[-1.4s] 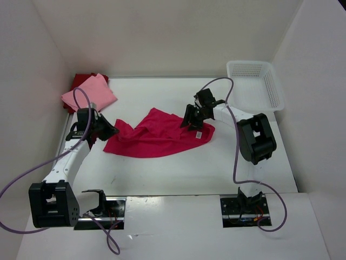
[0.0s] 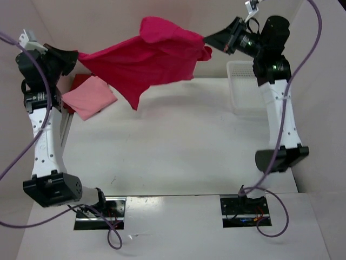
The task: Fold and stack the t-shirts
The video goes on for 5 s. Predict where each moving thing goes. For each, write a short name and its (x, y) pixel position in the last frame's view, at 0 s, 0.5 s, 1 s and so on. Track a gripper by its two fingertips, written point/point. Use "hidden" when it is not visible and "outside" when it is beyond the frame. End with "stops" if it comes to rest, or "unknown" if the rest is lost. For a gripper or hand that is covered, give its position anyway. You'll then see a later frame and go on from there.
crimson t-shirt: (147, 58) (157, 83) (168, 108) (169, 117) (169, 117) (169, 117) (169, 117) (169, 117) (169, 117) (174, 99) (159, 61)
robot's left gripper: (79, 52)/(79, 52) (108, 125)/(108, 125) (104, 119)/(104, 119) (98, 142)/(108, 129) (106, 149)/(108, 146) (105, 152)/(107, 147) (104, 143)/(104, 143) (103, 135)/(103, 135) (106, 135)/(106, 135) (111, 81)/(111, 81) (54, 29)/(54, 29)
robot's right gripper: (203, 40)/(203, 40) (216, 134)/(216, 134) (215, 113)/(215, 113) (217, 123)/(225, 130) (217, 139)/(217, 139) (212, 142)/(213, 143) (208, 148)/(213, 153) (204, 156)/(209, 161) (202, 157)/(202, 157) (208, 78)/(208, 78) (253, 16)/(253, 16)

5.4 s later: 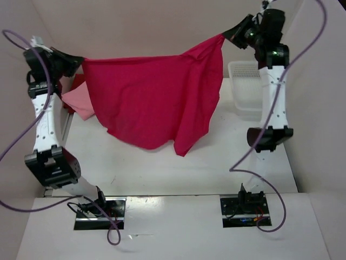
crimson t-shirt: (156, 97) (161, 65) (159, 75) (163, 106) (165, 115) (165, 112) stops
robot's left gripper: (83, 57)/(83, 57) (88, 38)/(88, 38) (92, 72)/(92, 72) (105, 134)/(105, 134) (107, 140)/(107, 140) (108, 122)/(108, 122) (110, 120)/(111, 120) (104, 121)/(107, 117) (107, 136)/(110, 132) (108, 132)/(109, 132) (109, 132)/(109, 132)
robot's right gripper: (223, 33)/(223, 33) (235, 17)/(235, 17) (227, 67)/(227, 67) (221, 142)/(221, 142) (219, 149)/(219, 149) (215, 113)/(215, 113) (212, 104)/(212, 104) (215, 104)/(215, 104) (216, 132)/(218, 133) (215, 131)/(220, 135) (217, 132)/(221, 136)

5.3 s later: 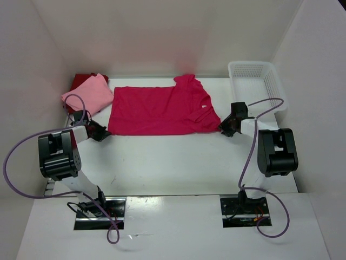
crimson t-shirt: (165, 109) (166, 114) (167, 120) (168, 129) stops
robot's left gripper: (110, 133)/(110, 133) (110, 133)/(110, 133) (104, 145)/(104, 145) (103, 161)/(110, 146) (131, 136)/(132, 136) (143, 146)/(144, 145) (141, 149)/(142, 149) (139, 148)/(140, 147) (138, 143)/(140, 142) (139, 147)/(141, 146) (137, 146)/(139, 145)
robot's right gripper: (219, 129)/(222, 132) (222, 130)/(222, 130) (231, 146)/(231, 146) (229, 146)/(235, 152) (206, 145)/(207, 146) (198, 142)/(200, 144) (192, 133)/(192, 133) (186, 122)/(192, 124) (198, 128)/(198, 128) (191, 131)/(191, 131) (192, 127)/(194, 128)

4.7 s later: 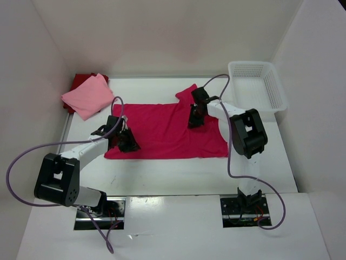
crimson t-shirt: (167, 129) (167, 129) (167, 129) (168, 139) stops
robot's left gripper: (137, 149)/(140, 148) (143, 146)/(144, 146) (138, 153)/(140, 152) (136, 168)/(138, 166) (124, 112)/(124, 111) (111, 110)/(114, 107) (112, 113)/(116, 111) (117, 113)/(118, 112) (119, 113)/(119, 113) (119, 113)/(119, 113) (116, 113)/(116, 113)
robot's right gripper: (188, 127)/(190, 127) (195, 138)/(195, 138) (198, 150)/(198, 150) (203, 164)/(203, 165) (196, 124)/(196, 124) (193, 123)/(193, 123) (190, 116)/(193, 117) (198, 91)/(205, 94) (194, 93)/(199, 95) (197, 97)/(197, 97) (203, 97)/(203, 97)

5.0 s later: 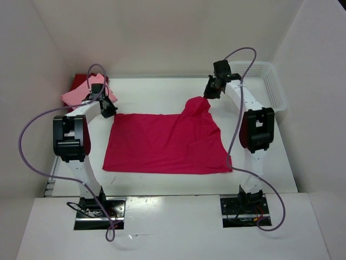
crimson t-shirt: (169, 141) (167, 146) (167, 150) stops
robot's left gripper: (115, 113)/(115, 113) (111, 117)/(111, 117) (108, 133)/(108, 133) (103, 133)/(106, 130) (127, 134)/(130, 132) (126, 134)/(130, 132) (127, 134)/(130, 132) (127, 133)/(130, 131) (127, 133)/(131, 131) (130, 130)/(134, 128) (133, 132)/(136, 129)
robot's right gripper: (204, 98)/(204, 98) (214, 122)/(214, 122) (219, 148)/(219, 148) (220, 153)/(223, 155) (191, 140)/(195, 141) (193, 142)/(200, 143) (193, 146)/(198, 147) (193, 153)/(193, 153) (180, 162)/(187, 163) (210, 134)/(213, 136) (215, 133)/(218, 136)

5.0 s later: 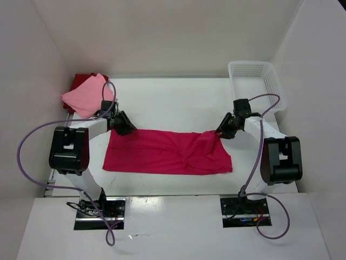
robot's left gripper: (133, 132)/(136, 129) (123, 132)/(126, 129) (119, 132)/(122, 129) (129, 129)/(132, 126) (130, 133)/(133, 130) (124, 132)/(127, 128) (128, 126)/(131, 123) (174, 137)/(177, 136) (187, 153)/(191, 153) (185, 162)/(189, 163) (182, 164)/(187, 165)
robot's right gripper: (215, 133)/(218, 136) (220, 131)/(220, 131) (222, 126)/(226, 129) (208, 132)/(213, 136) (211, 139)/(211, 139) (218, 142)/(222, 145) (220, 133)/(225, 136) (208, 145)/(208, 145) (211, 153)/(211, 153) (210, 130)/(214, 132) (215, 132)/(218, 134)

